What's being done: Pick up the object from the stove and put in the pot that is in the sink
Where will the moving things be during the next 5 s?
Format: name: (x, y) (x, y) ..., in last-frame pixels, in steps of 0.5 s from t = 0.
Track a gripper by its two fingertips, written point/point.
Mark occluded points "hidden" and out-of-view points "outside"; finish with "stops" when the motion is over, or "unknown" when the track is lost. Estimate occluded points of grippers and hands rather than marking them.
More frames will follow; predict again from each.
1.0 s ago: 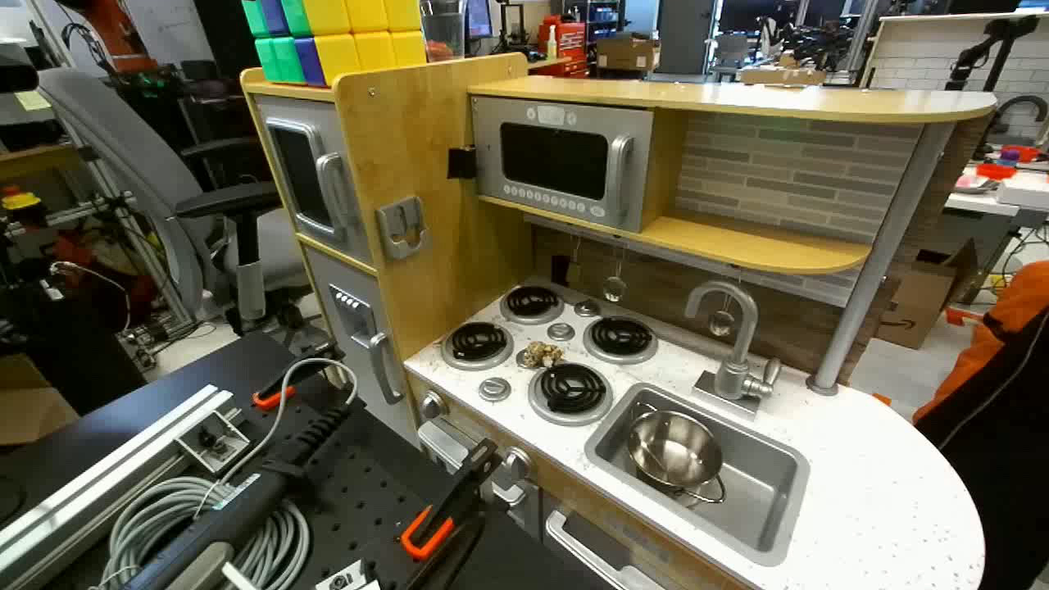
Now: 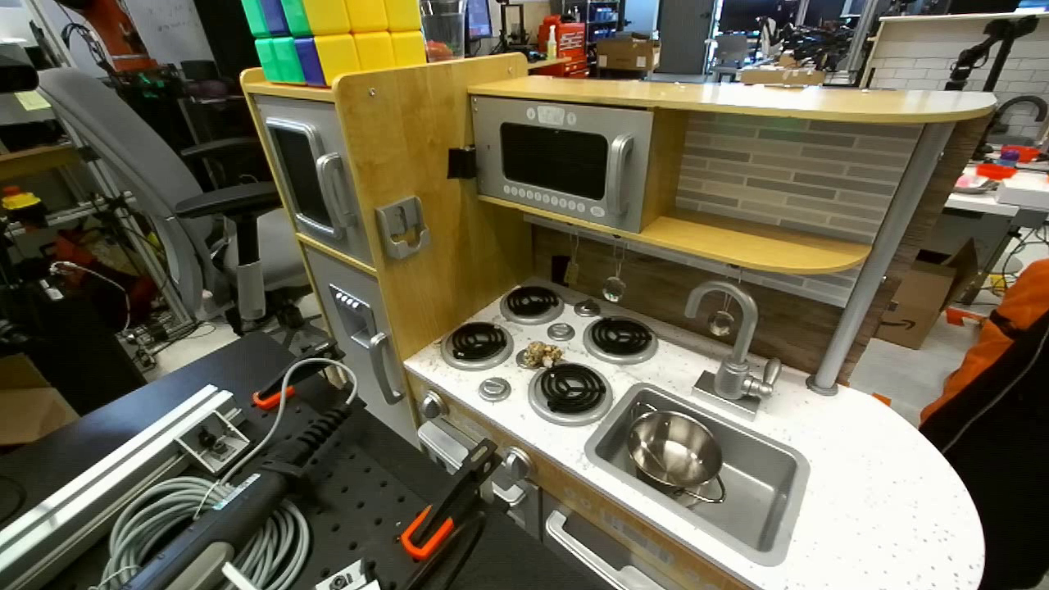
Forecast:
small spotted toy animal: (543, 354) (543, 354) (543, 354) (543, 354) (543, 354) (543, 354) (543, 354) (541, 347) (539, 339) (542, 335) (601, 365)
gripper: outside (362, 145)/(340, 117) (437, 289)/(426, 244) (507, 380)/(504, 327) (554, 366)/(551, 320) (540, 327)/(535, 289) (528, 361)/(526, 323) (529, 366)/(527, 329) (537, 377)/(535, 347) (537, 338)/(536, 330) (528, 315)/(528, 309)

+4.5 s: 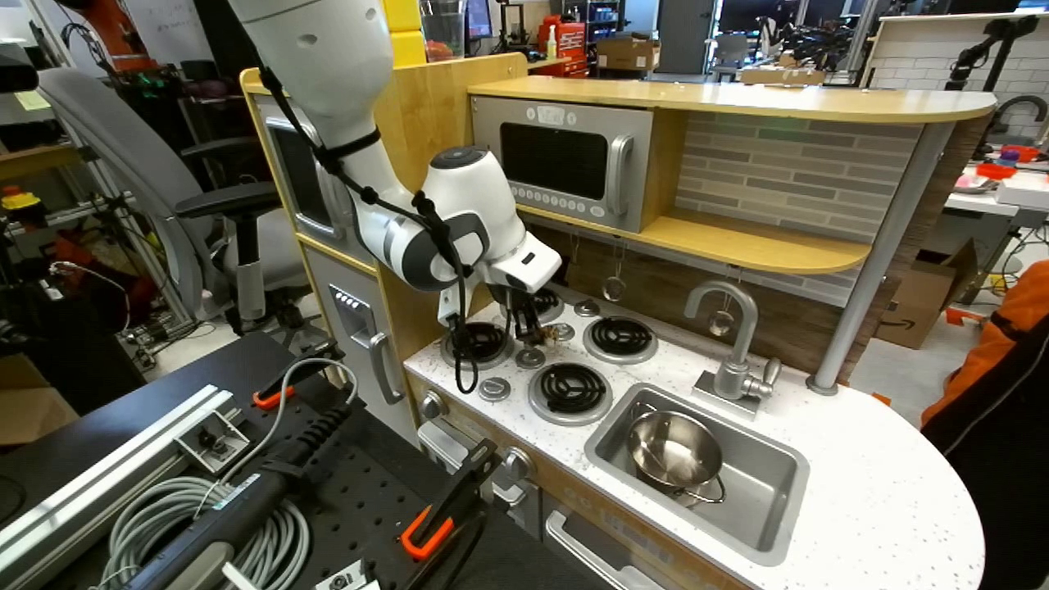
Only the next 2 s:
small spotted toy animal: (538, 333) (597, 363) (656, 394) (692, 399) (712, 387)
gripper: (538, 343)/(537, 334) (527, 313)/(526, 307) (613, 379)/(614, 371) (708, 428)/(710, 419) (718, 408)/(720, 400)

